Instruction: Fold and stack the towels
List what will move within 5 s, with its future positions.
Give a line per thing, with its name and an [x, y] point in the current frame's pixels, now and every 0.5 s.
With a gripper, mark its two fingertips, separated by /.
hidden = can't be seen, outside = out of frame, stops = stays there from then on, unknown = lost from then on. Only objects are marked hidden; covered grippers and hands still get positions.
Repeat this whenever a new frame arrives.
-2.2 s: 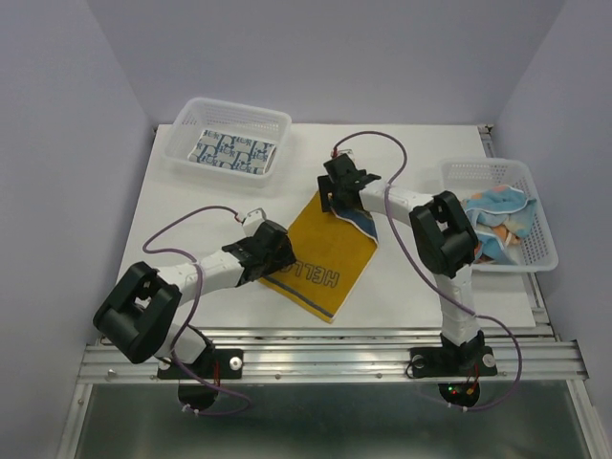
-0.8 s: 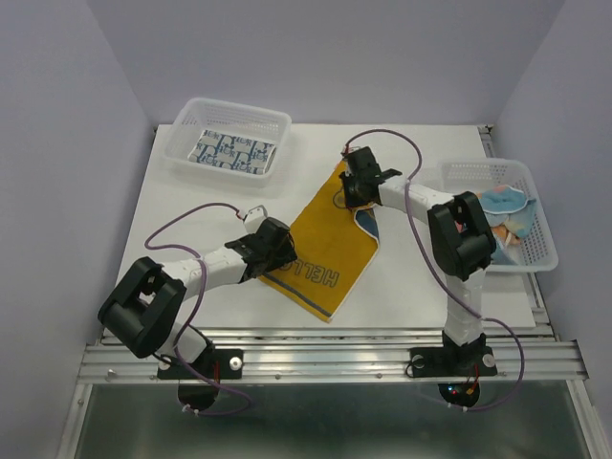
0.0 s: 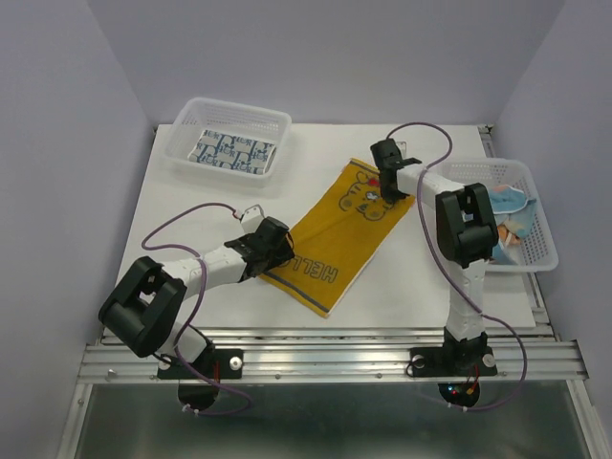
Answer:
robot's left gripper: [265, 261]/[287, 252] [271, 271]/[298, 264] [300, 278]/[326, 276] [314, 292]/[341, 294] [272, 283]/[302, 273] [265, 296]/[285, 289] [279, 290]/[279, 290] [279, 292]/[279, 292] [279, 293]/[279, 293] [283, 295]/[283, 295] [290, 252]/[290, 252]
robot's right gripper: [395, 197]/[400, 197] [375, 197]/[404, 195] [347, 212]/[375, 208] [338, 205]/[365, 198] [349, 216]/[381, 213] [346, 273]/[379, 271] [356, 278]/[389, 277] [350, 311]/[380, 304] [355, 313]/[363, 311] [357, 324]/[358, 324] [361, 290]/[362, 290]

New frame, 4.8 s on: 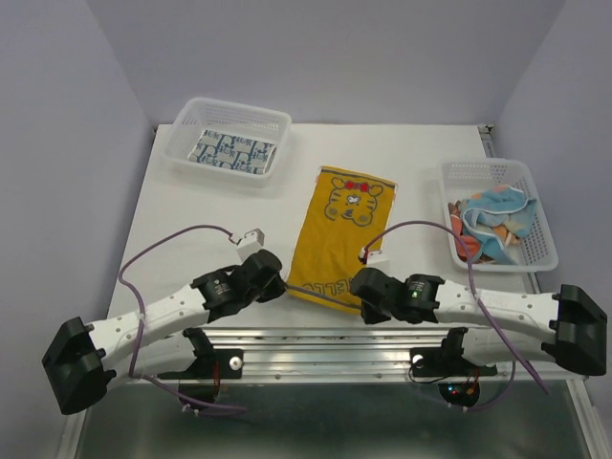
yellow and navy tiger towel: [341, 239] [342, 220] [344, 211] [346, 207] [346, 206] [347, 206] [348, 205] [349, 203] [349, 203] [349, 210] [347, 233]
robot's left gripper: [284, 284]/[284, 284] [294, 213]/[294, 213] [305, 170]/[305, 170] [311, 160]/[311, 160] [315, 155]/[315, 155] [319, 156]/[319, 156] [306, 155]/[332, 154] [286, 192]/[313, 188] [290, 218]/[310, 215] [304, 221]/[304, 221] [302, 255]/[302, 255]
robot's right gripper: [363, 313]/[364, 313] [369, 248]/[370, 248] [378, 206]/[379, 206] [378, 197]/[379, 197] [382, 191]/[382, 191] [382, 192]/[383, 192] [382, 176]/[399, 181] [374, 214]/[399, 221] [371, 236]/[388, 243] [378, 246]/[380, 247] [386, 265]/[388, 266]

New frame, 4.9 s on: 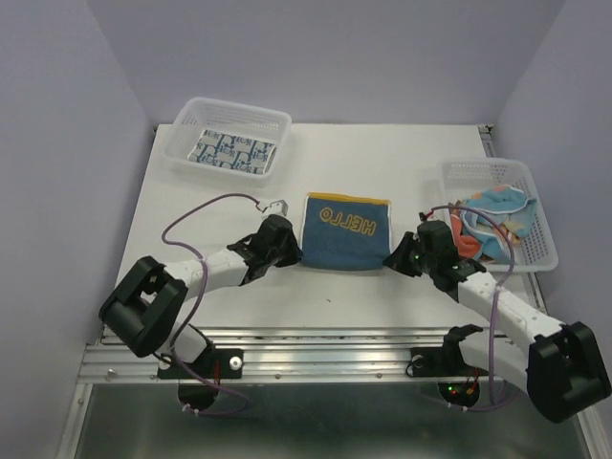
yellow and navy tiger towel: [346, 232] [348, 237] [347, 228] [345, 224] [342, 219] [341, 220] [341, 220] [341, 220] [340, 219] [318, 207] [294, 171]
robot's left gripper: [301, 253]/[301, 253] [303, 241]/[303, 241] [302, 209]/[302, 209] [301, 199]/[301, 199] [303, 189]/[303, 188] [289, 195]/[317, 192] [290, 212]/[315, 211] [297, 207]/[320, 208] [314, 204]/[314, 204] [289, 181]/[289, 181] [276, 131]/[276, 131]
robot's right gripper: [384, 262]/[385, 262] [391, 265]/[393, 265] [390, 231]/[392, 232] [385, 218]/[388, 219] [385, 211]/[388, 212] [374, 199]/[401, 209] [373, 220]/[399, 228] [374, 220]/[399, 227] [378, 220]/[404, 228] [383, 215]/[409, 223] [384, 216]/[411, 224]

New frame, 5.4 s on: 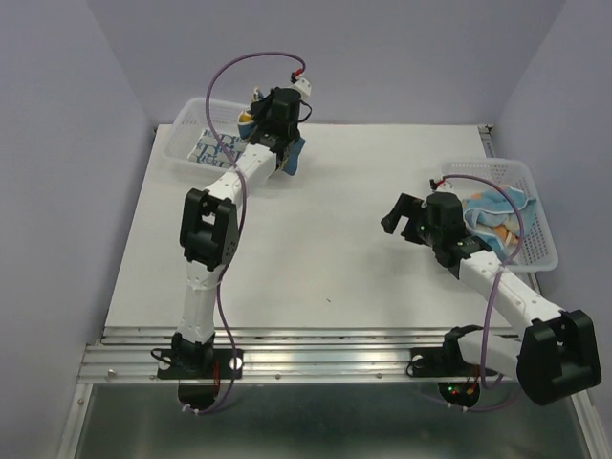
yellow and navy tiger towel: [274, 140] [261, 139] [252, 140] [239, 149] [235, 150] stops
light blue polka-dot towel: [498, 219] [498, 219] [498, 219] [498, 219] [498, 219] [498, 219] [498, 219] [498, 219] [497, 222] [499, 207] [439, 217]
robot's left gripper: [255, 106]/[255, 106] [234, 109]/[234, 109] [231, 116]/[231, 116] [220, 121]/[220, 121] [208, 120]/[231, 133] [246, 88]/[284, 92] [303, 224]/[332, 232] [297, 227]/[327, 231] [293, 228]/[323, 230] [283, 233]/[314, 234] [271, 229]/[301, 225]
robot's right gripper: [383, 219]/[410, 228] [383, 218]/[410, 227] [387, 217]/[414, 226] [387, 219]/[415, 228] [388, 219]/[415, 228] [421, 192]/[451, 207] [476, 192]/[503, 213] [472, 204]/[496, 222] [481, 218]/[481, 218] [498, 169]/[498, 169] [403, 98]/[403, 98]

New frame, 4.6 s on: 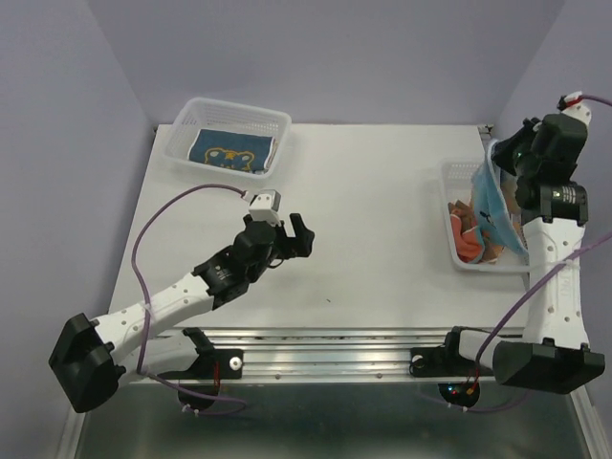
light blue polka-dot towel: [499, 203] [424, 220] [348, 237] [360, 237] [364, 237] [364, 237] [362, 240] [358, 246] [357, 248] [356, 248] [363, 246]
robot's left gripper: [282, 232]/[313, 232] [264, 231]/[294, 225] [247, 247]/[276, 234] [283, 269]/[311, 263] [325, 278]/[355, 277] [317, 283]/[344, 281] [333, 276]/[333, 276] [319, 282]/[319, 282] [313, 284]/[313, 284] [316, 283]/[316, 283] [322, 259]/[322, 259]
robot's right gripper: [500, 142]/[500, 142] [377, 106]/[377, 106] [361, 175]/[365, 176] [383, 188]/[411, 197] [394, 232]/[422, 243] [394, 232]/[422, 244] [395, 232]/[423, 244] [391, 253]/[420, 263] [389, 277]/[415, 282] [395, 279]/[399, 280] [396, 250]/[396, 250]

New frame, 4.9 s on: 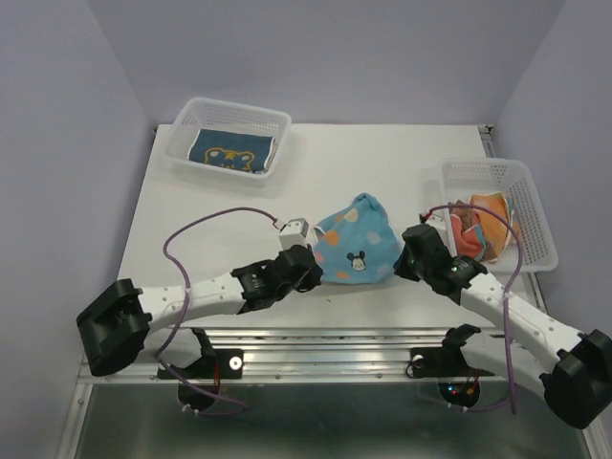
light blue polka-dot towel: [357, 245] [381, 249] [404, 262] [371, 279] [370, 291] [369, 298] [370, 297] [371, 298] [371, 298] [349, 265] [334, 222]
robot's left gripper: [321, 270]/[321, 270] [316, 230]/[316, 230] [296, 212]/[296, 212] [289, 228]/[297, 227] [286, 259]/[309, 254] [294, 268]/[315, 264] [302, 265]/[316, 263] [311, 258]/[320, 257] [314, 256]/[314, 256] [303, 219]/[303, 219] [287, 192]/[287, 192]
robot's right gripper: [396, 264]/[396, 264] [404, 211]/[404, 211] [421, 203]/[421, 203] [354, 225]/[354, 225] [376, 278]/[376, 278] [373, 279]/[373, 279] [368, 275]/[368, 275] [362, 266]/[362, 266] [362, 263]/[362, 263] [374, 216]/[374, 216] [393, 180]/[393, 180]

